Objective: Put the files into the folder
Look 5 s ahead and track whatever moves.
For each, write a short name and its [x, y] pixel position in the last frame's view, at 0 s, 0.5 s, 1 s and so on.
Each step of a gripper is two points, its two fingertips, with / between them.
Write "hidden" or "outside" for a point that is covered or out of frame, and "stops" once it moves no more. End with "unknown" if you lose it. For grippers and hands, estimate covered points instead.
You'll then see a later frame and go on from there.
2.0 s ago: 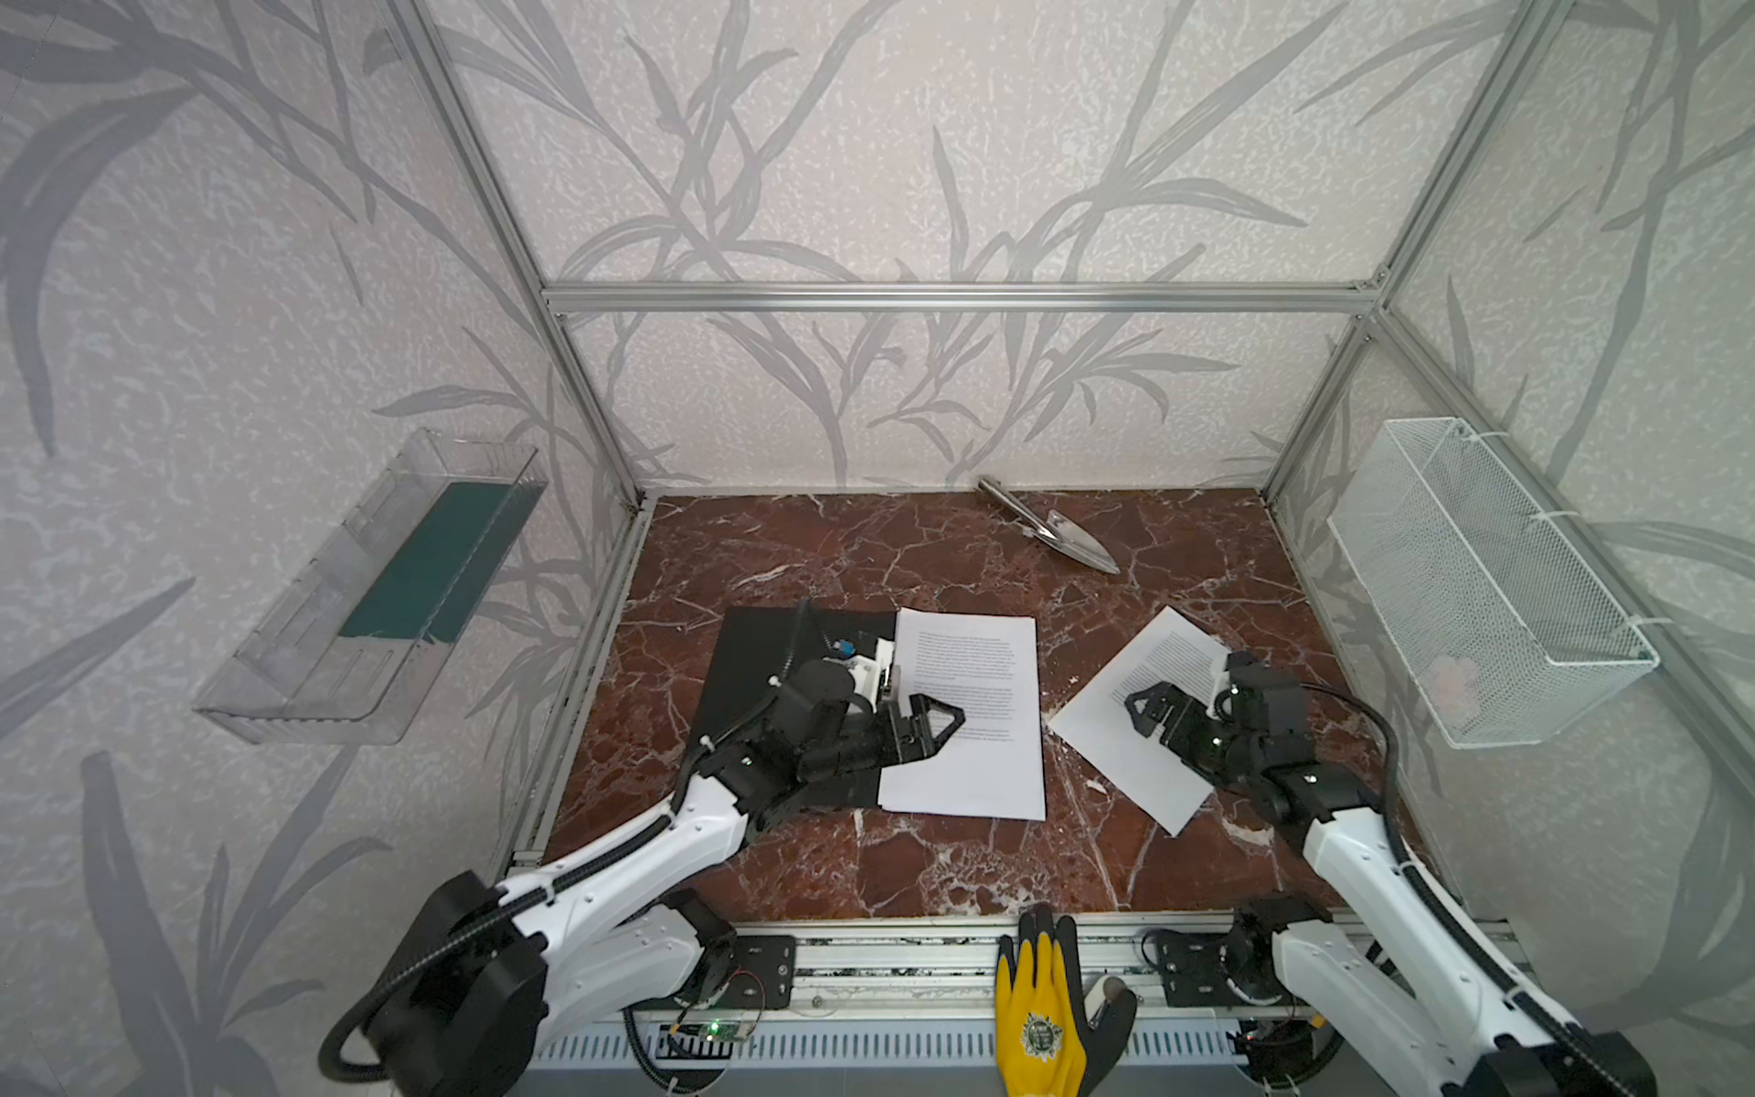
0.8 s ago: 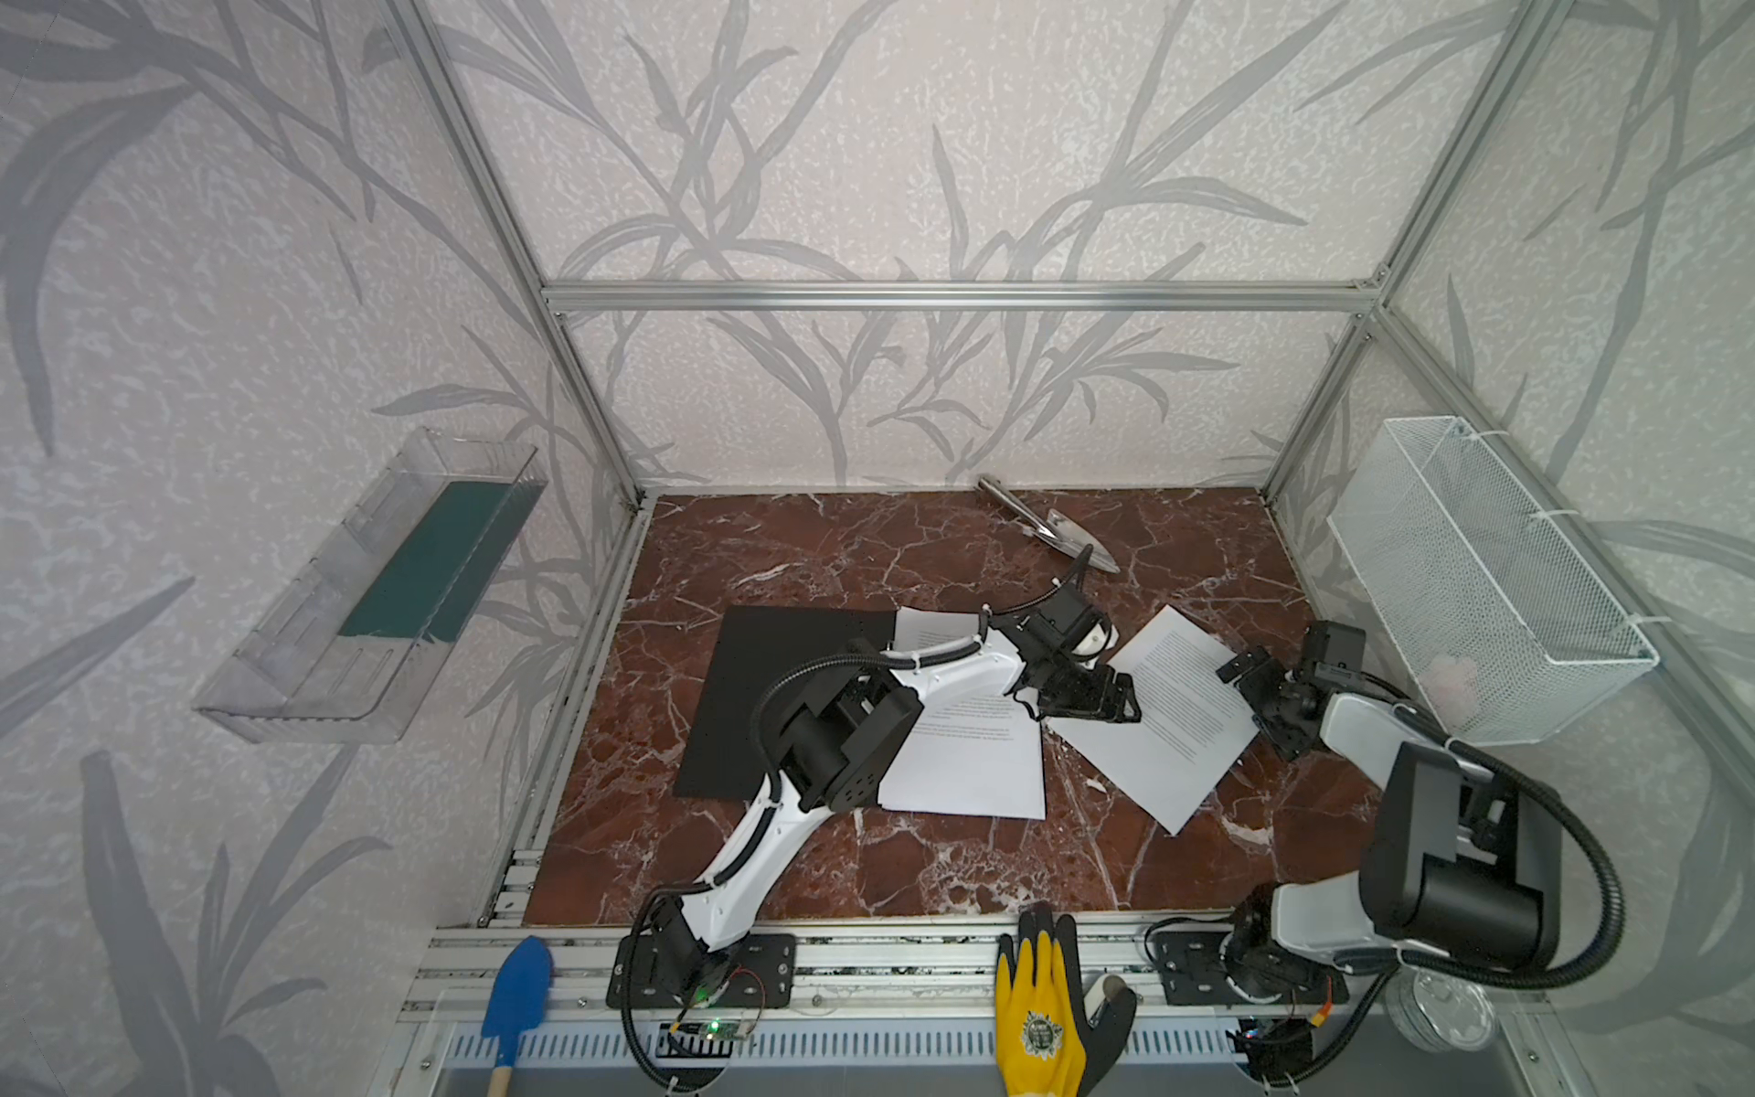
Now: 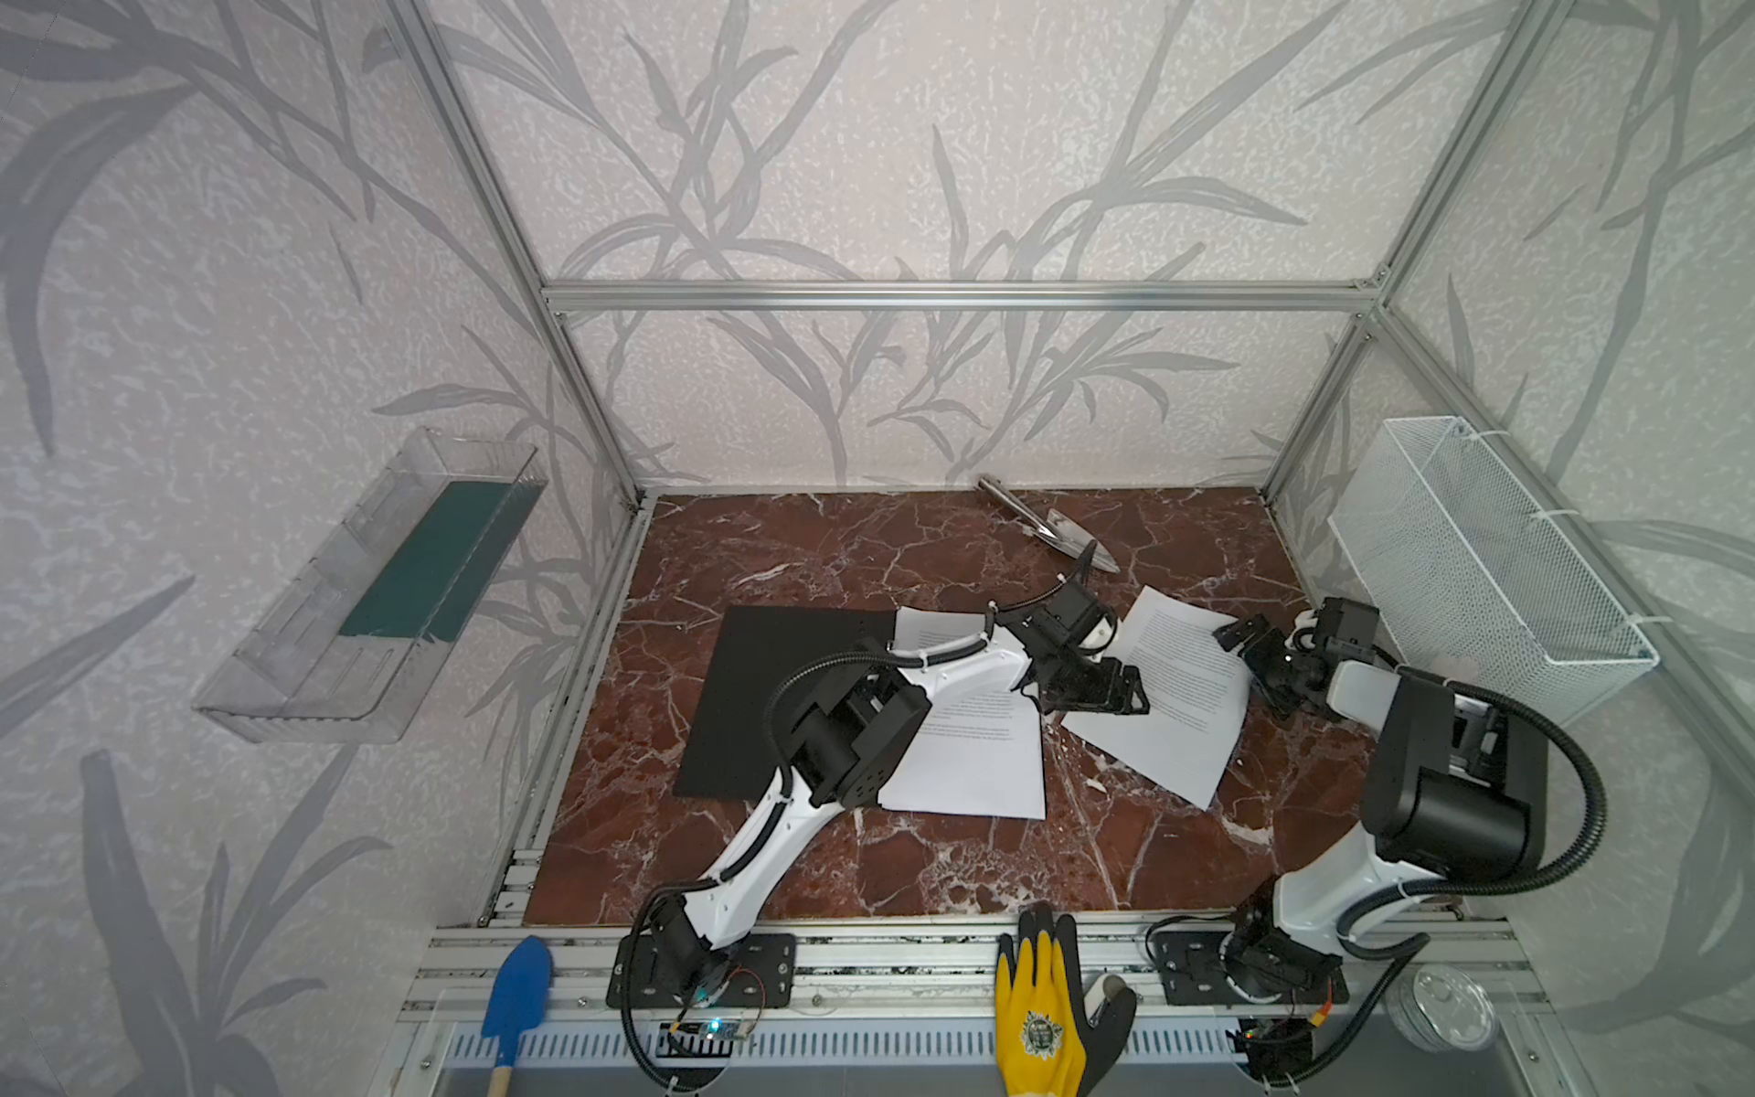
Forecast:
white printed paper sheet: [1168, 694] [1177, 686] [1180, 687] [1184, 680] [1194, 671] [1201, 625] [1064, 617] [995, 623] [988, 693] [975, 698] [967, 703]
robot's left gripper: [1103, 707]/[1149, 710] [1107, 704]/[1153, 707] [1107, 701]/[1152, 703] [1108, 700]/[1152, 701] [1121, 681]/[1165, 687] [1034, 634]/[1086, 650] [903, 654]/[961, 663] [845, 691]/[907, 697] [826, 732]/[889, 742] [820, 750]/[886, 766] [811, 745]/[877, 760]
robot's right gripper: [1214, 636]/[1250, 686] [1182, 655]/[1211, 707] [1194, 669]/[1215, 705] [1216, 694]/[1218, 696] [1230, 678]/[1232, 680] [1195, 609]/[1197, 610] [1052, 609]/[1054, 609] [1040, 632]/[1042, 633] [1020, 688]/[1022, 689] [1005, 692]/[1007, 693] [1000, 700]/[1003, 701]

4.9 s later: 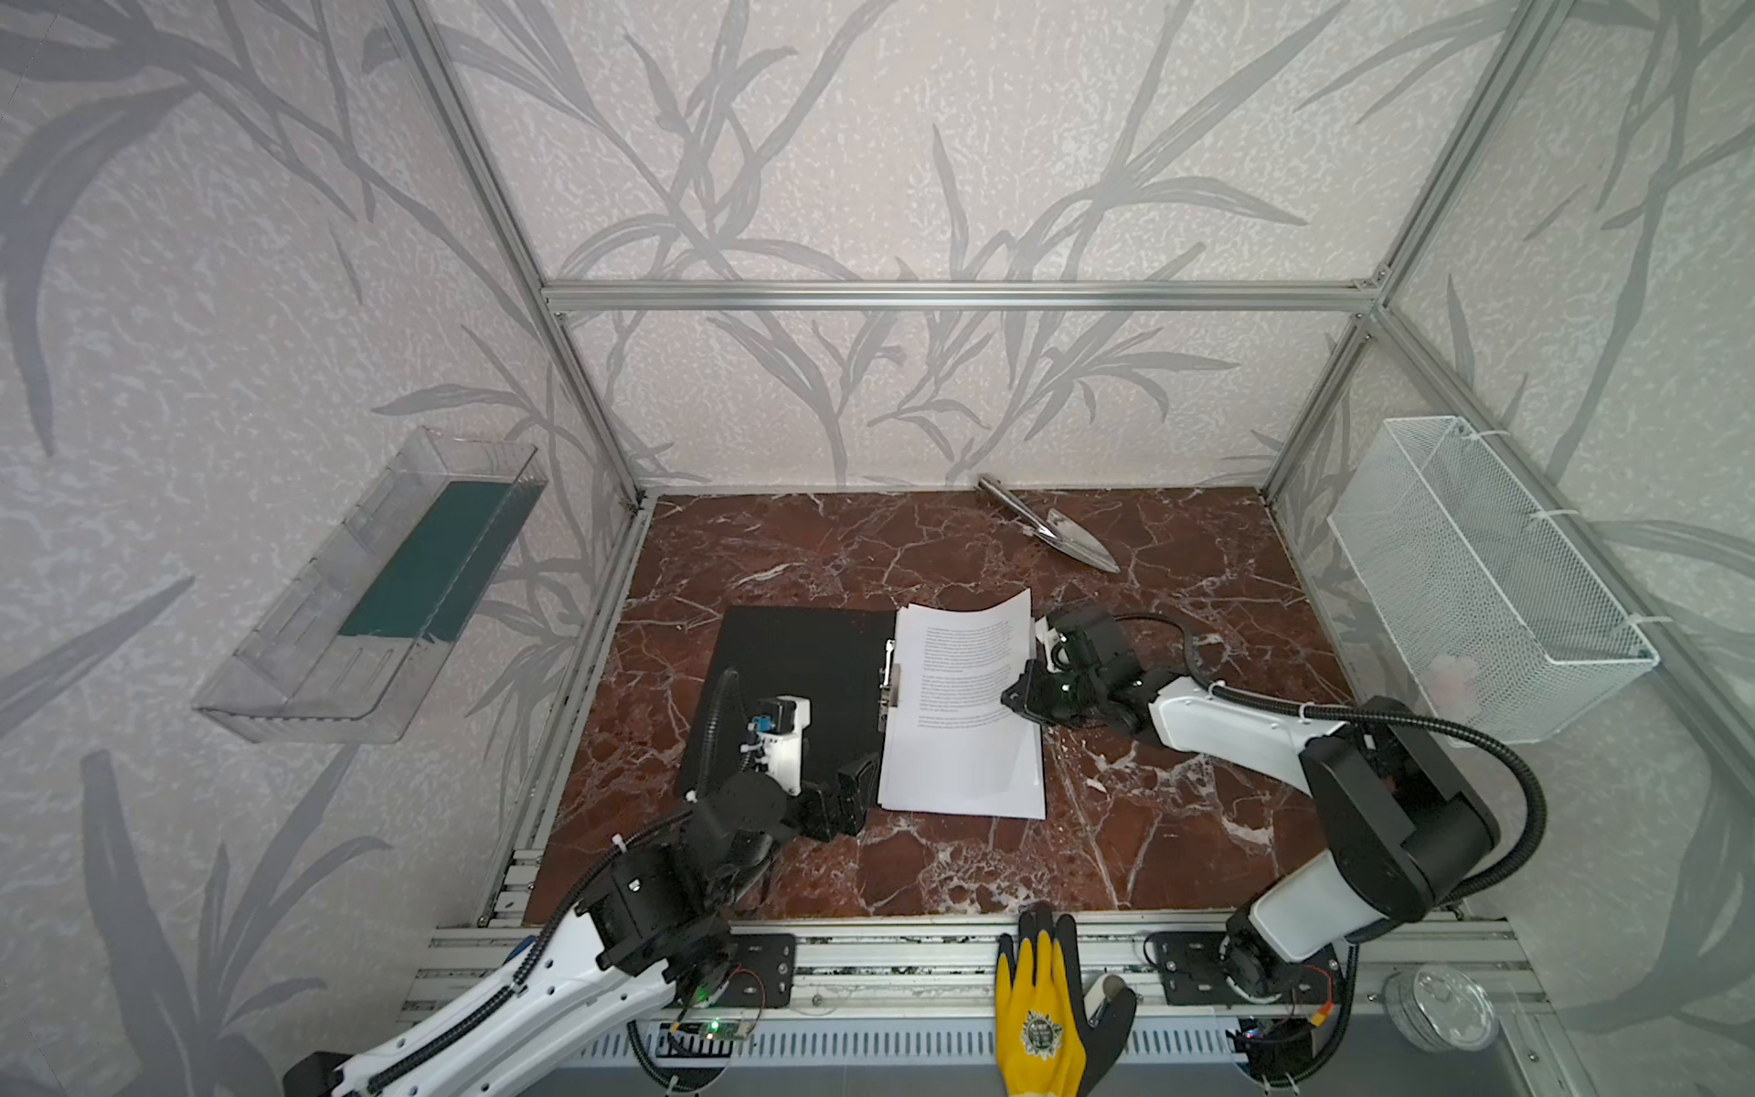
white printed paper sheet: [968, 702] [962, 705] [961, 707] [960, 708] [961, 710] [962, 713] [962, 713] [962, 713] [973, 708] [999, 701] [1051, 697]
black clip folder: [869, 708] [869, 708] [869, 708] [869, 708] [869, 708] [869, 708] [869, 708] [869, 708] [880, 704] [904, 702] [955, 712]
robot's left gripper: [811, 745]/[877, 759] [811, 746]/[877, 760] [811, 746]/[877, 760] [811, 746]/[877, 760] [811, 746]/[877, 760] [815, 749]/[882, 764] [875, 726]/[943, 734] [870, 707]/[933, 703] [878, 712]/[940, 710] [912, 706]/[970, 700] [975, 713]/[1032, 708]
robot's right gripper: [1001, 698]/[1003, 699] [997, 700]/[999, 701] [993, 700]/[995, 701] [992, 703]/[994, 704] [985, 702]/[1003, 710] [1005, 682]/[1067, 693] [1034, 700]/[1096, 705] [1049, 708]/[1103, 721] [1050, 701]/[1102, 713] [1057, 705]/[1112, 718] [1087, 696]/[1147, 712]

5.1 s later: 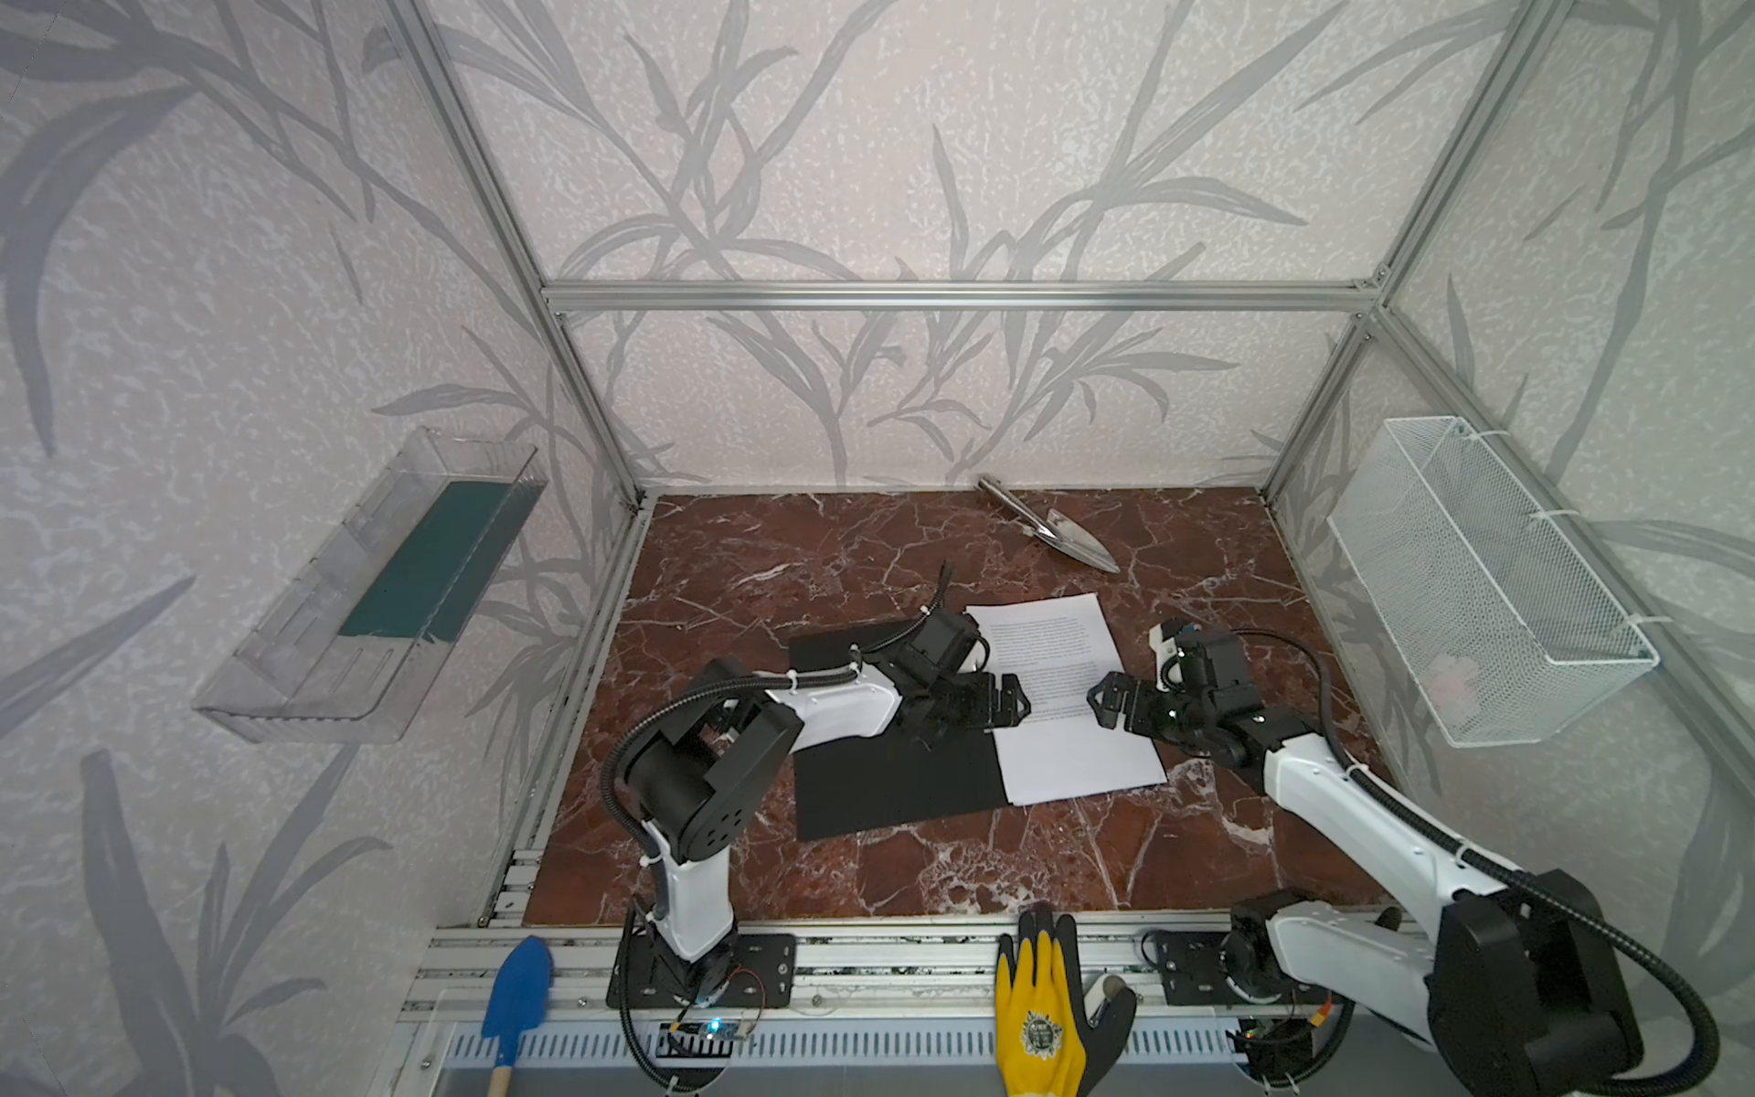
robot's left gripper: [970, 711]/[1027, 706] [947, 674]/[997, 664] [969, 658]/[1013, 648] [980, 649]/[1022, 638] [997, 655]/[1039, 646] [1006, 683]/[1047, 678] [971, 648]/[1019, 652] [852, 737]/[912, 733] [837, 785]/[896, 772] [843, 771]/[900, 755] [848, 770]/[904, 754]
robot's right gripper: [1089, 696]/[1149, 712] [1089, 694]/[1147, 709] [1089, 693]/[1147, 707] [1088, 693]/[1146, 707] [1088, 693]/[1146, 707] [1089, 692]/[1146, 707] [1094, 690]/[1152, 706] [1069, 703]/[1117, 731] [1008, 713]/[1052, 739] [989, 684]/[1017, 706] [1001, 689]/[1014, 701]

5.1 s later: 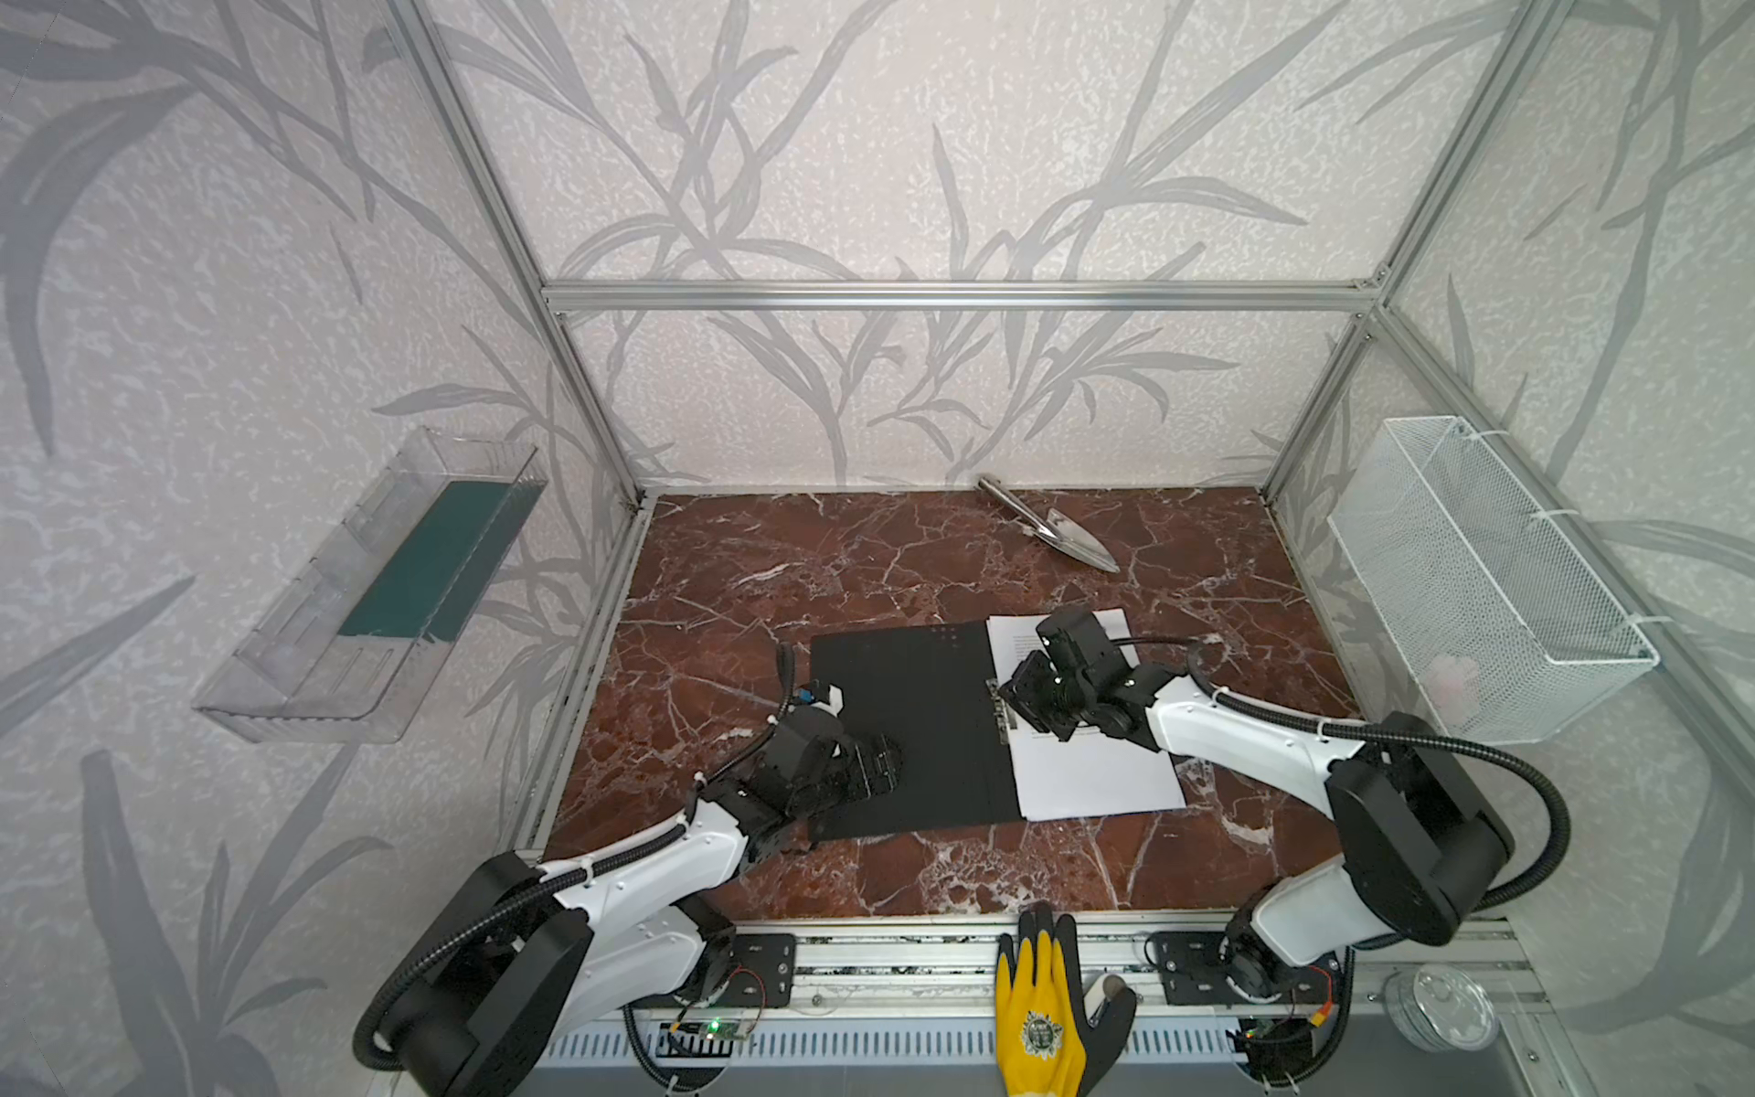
robot's left gripper: [848, 770]/[904, 754] [848, 770]/[904, 754] [848, 770]/[904, 754] [847, 769]/[903, 753] [839, 765]/[897, 746] [838, 760]/[895, 740] [839, 753]/[897, 732] [839, 750]/[897, 729] [839, 759]/[897, 738] [784, 758]/[843, 736] [785, 793]/[844, 764]
robot's right gripper: [1000, 689]/[1012, 701] [995, 691]/[1002, 698] [1000, 698]/[1002, 700] [1007, 720]/[1009, 722] [1012, 734]/[1014, 736] [1011, 741]/[1013, 742] [1002, 722]/[1004, 724] [993, 718]/[994, 719] [973, 723]/[1002, 734] [1059, 638]/[1118, 654] [1101, 693]/[1161, 720]

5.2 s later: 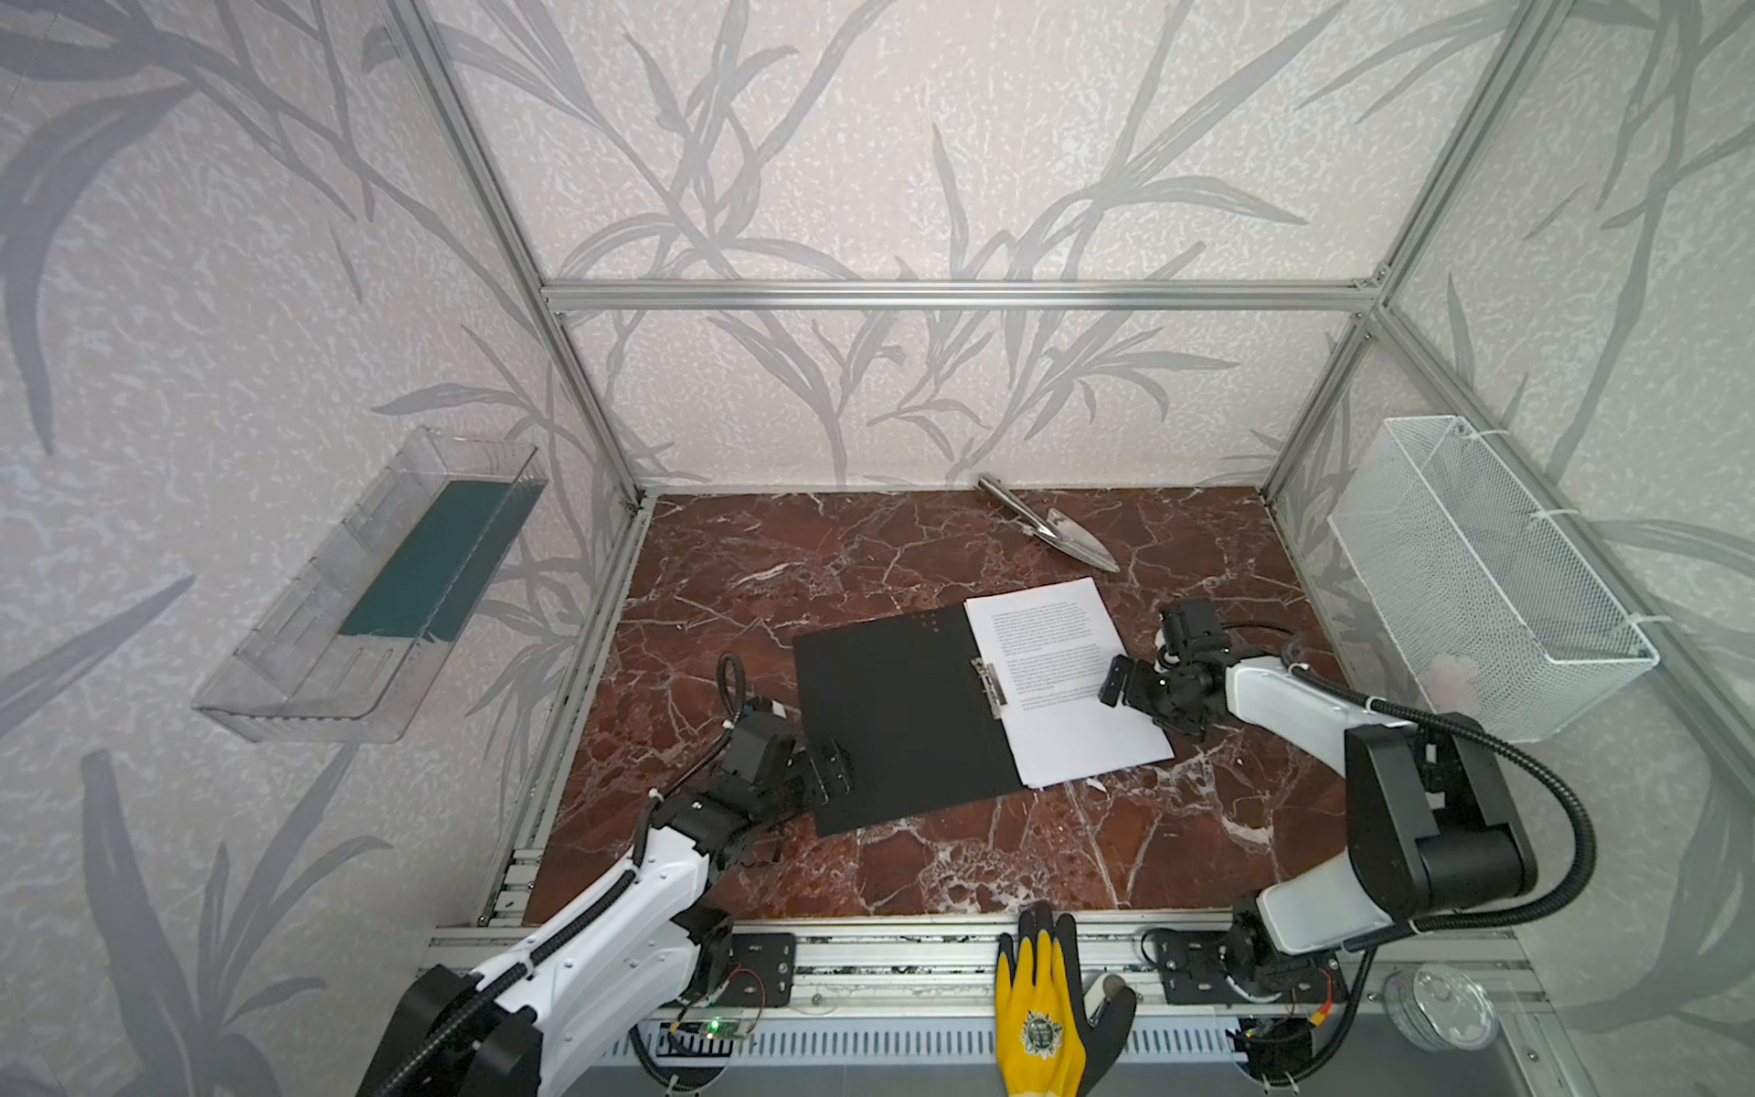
white printed paper sheet: [1064, 683] [1067, 675] [1065, 667] [1064, 659] [1047, 656] [1023, 658] [1017, 660] [1015, 661] hidden hidden hidden
black clip folder: [971, 702] [973, 694] [972, 689] [971, 684] [985, 662] [990, 644] [1002, 649] stops
robot's left gripper: [796, 792]/[852, 763] [814, 782]/[866, 751] [825, 765]/[873, 735] [829, 775]/[878, 743] [873, 697]/[923, 678] [963, 687]/[1017, 678] [1032, 696]/[1090, 696] [1056, 701]/[1116, 709] [783, 650]/[849, 626] [656, 681]/[725, 650] [658, 668]/[725, 646]
robot's right gripper: [1101, 695]/[1161, 722] [1098, 687]/[1156, 715] [1103, 674]/[1157, 700] [1099, 666]/[1152, 691] [1099, 662]/[1150, 688] [1061, 676]/[1105, 704] [1131, 676]/[1186, 710] [1156, 676]/[1216, 712] [1153, 666]/[1209, 696] stops

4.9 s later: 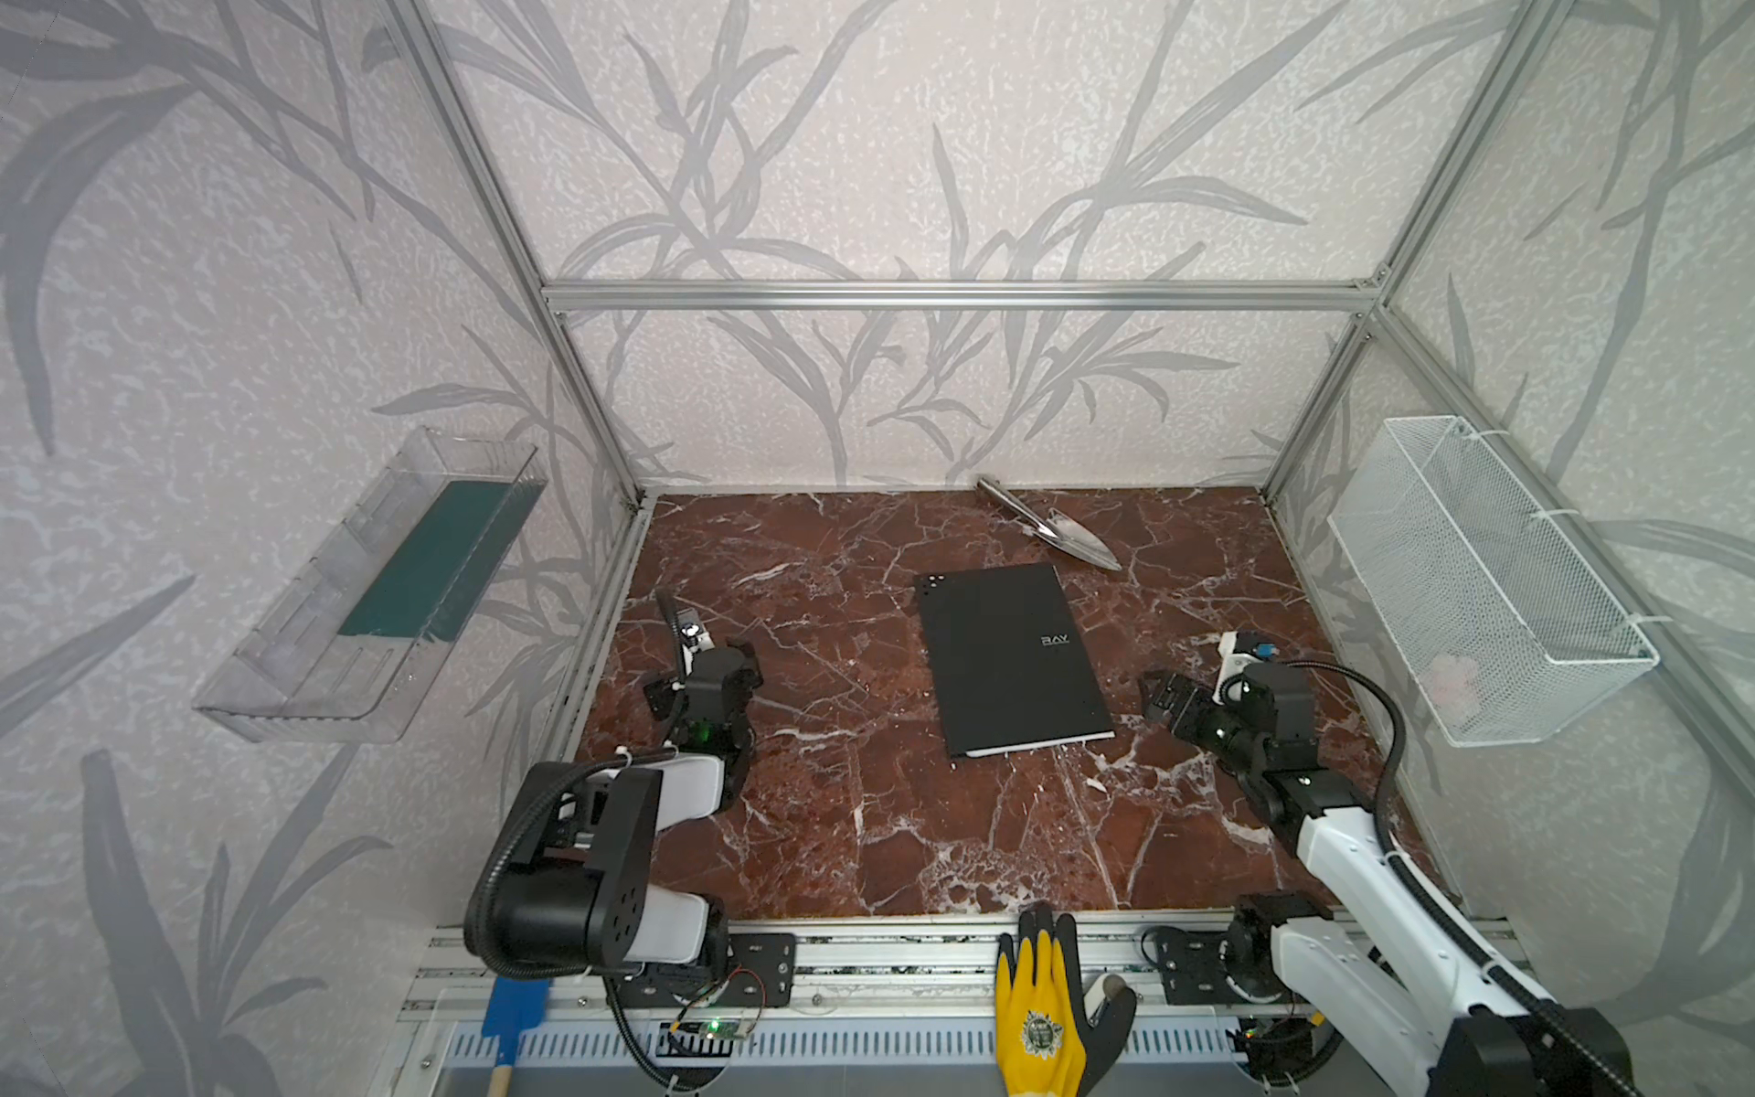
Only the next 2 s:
robot's left gripper: [655, 666]/[723, 642] [668, 654]/[735, 637] [672, 652]/[738, 635] [673, 652]/[739, 635] [681, 641]/[748, 629]
robot's right gripper: [1142, 677]/[1198, 702] [1164, 660]/[1232, 672] [1126, 664]/[1190, 656] [1116, 635]/[1179, 623] [1116, 636]/[1179, 624]

